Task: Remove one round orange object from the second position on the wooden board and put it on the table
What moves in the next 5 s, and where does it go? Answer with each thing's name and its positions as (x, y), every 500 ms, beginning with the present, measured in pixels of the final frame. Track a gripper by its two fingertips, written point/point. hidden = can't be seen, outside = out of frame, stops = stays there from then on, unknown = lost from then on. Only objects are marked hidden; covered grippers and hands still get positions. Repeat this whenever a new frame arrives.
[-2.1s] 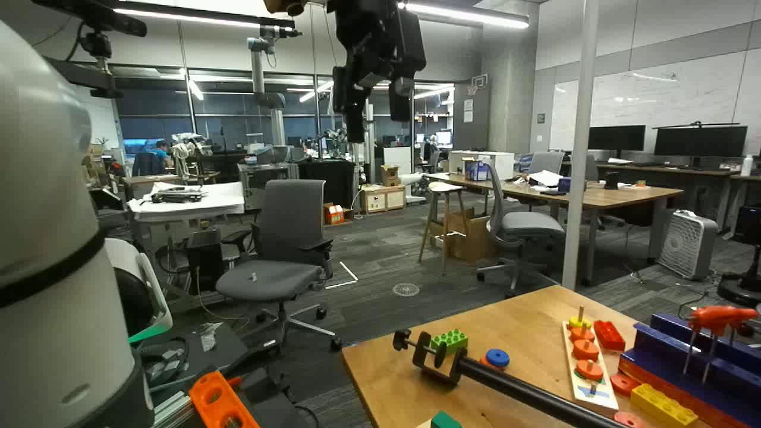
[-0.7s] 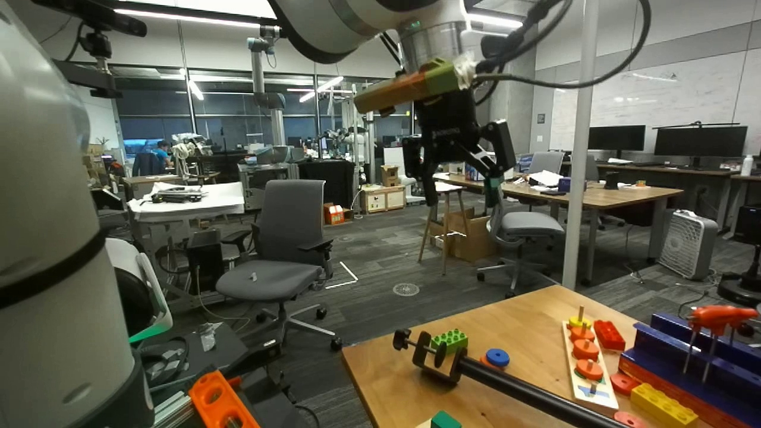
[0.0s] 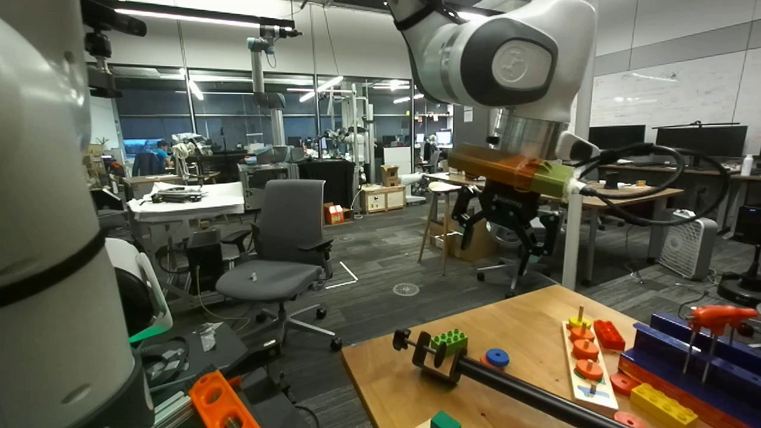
gripper: (521, 274)/(468, 251) (547, 308)/(491, 280) (594, 341)/(531, 317) (611, 349)/(549, 329) (641, 360)/(573, 340) (650, 369)/(581, 349) (643, 373)/(576, 352) (632, 378)/(567, 355) (625, 383)/(561, 360) (616, 382)/(554, 359) (612, 382)/(550, 358)

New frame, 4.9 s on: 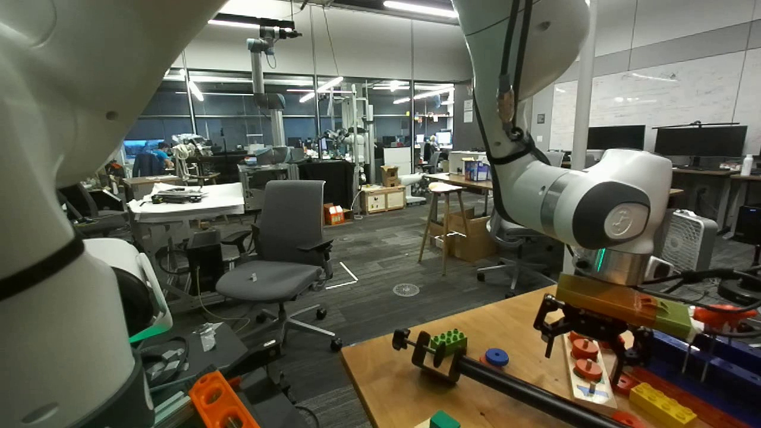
round orange ring: (589, 370) (584, 366) (579, 363) (578, 352) (577, 325) (544, 314) (497, 327) (489, 335) (486, 341) stops
wooden peg board: (587, 365) (583, 361) (578, 356) stops
gripper: (612, 381)/(551, 358) (603, 383)/(557, 365) (594, 379)/(565, 368) (594, 369)/(566, 360) (592, 339)/(565, 331) (559, 327)/(533, 319) (507, 339)/(484, 331) (497, 349)/(475, 340) (496, 351)/(474, 343) (508, 351)/(464, 334) (525, 293)/(477, 281)

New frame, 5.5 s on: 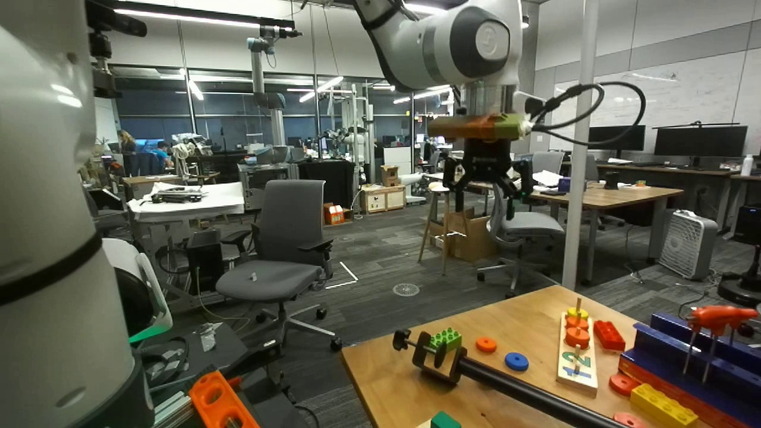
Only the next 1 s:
gripper: (509, 218)/(462, 212) (469, 165)/(423, 163) (397, 132)/(353, 129)

